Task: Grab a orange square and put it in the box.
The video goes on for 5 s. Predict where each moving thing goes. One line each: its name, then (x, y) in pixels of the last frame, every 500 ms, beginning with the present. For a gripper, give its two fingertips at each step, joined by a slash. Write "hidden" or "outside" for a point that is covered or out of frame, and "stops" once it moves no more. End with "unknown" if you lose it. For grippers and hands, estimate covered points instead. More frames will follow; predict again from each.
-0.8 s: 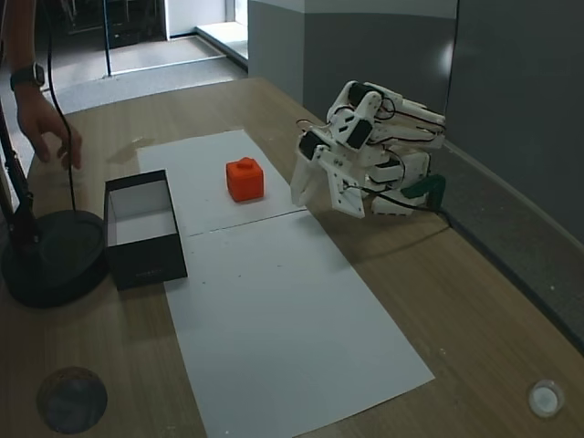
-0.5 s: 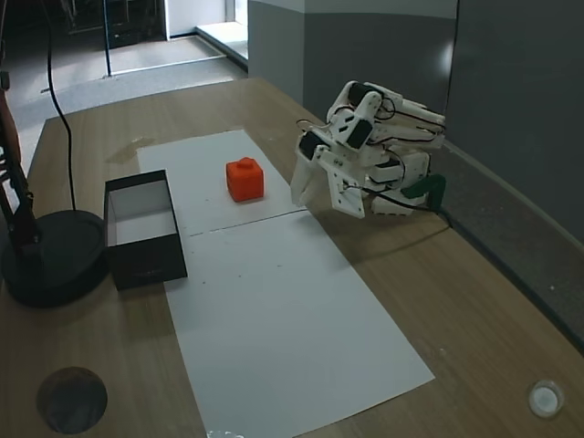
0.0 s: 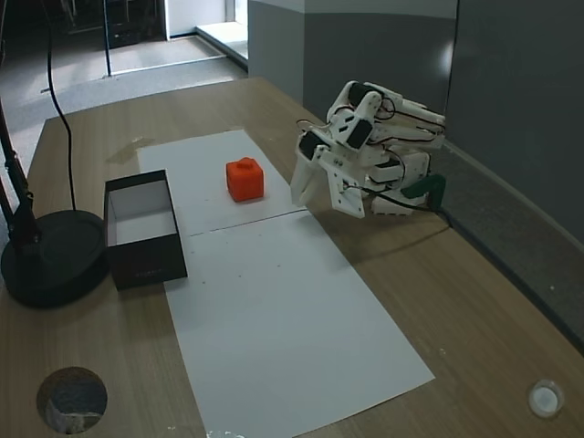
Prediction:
orange cube: (245, 180) (245, 180) (245, 180) (235, 168) (219, 148) (203, 129) (172, 166) (142, 203) (152, 235) stops
white robot gripper: (294, 203)/(299, 205) (295, 203)/(300, 206) (250, 145)/(281, 174) (220, 122)/(261, 154) (201, 123)/(240, 141) (182, 123)/(220, 128) (150, 167)/(187, 170) (118, 211)/(153, 213) (156, 141)/(177, 145) (261, 26)/(267, 35) (322, 60)/(323, 68)

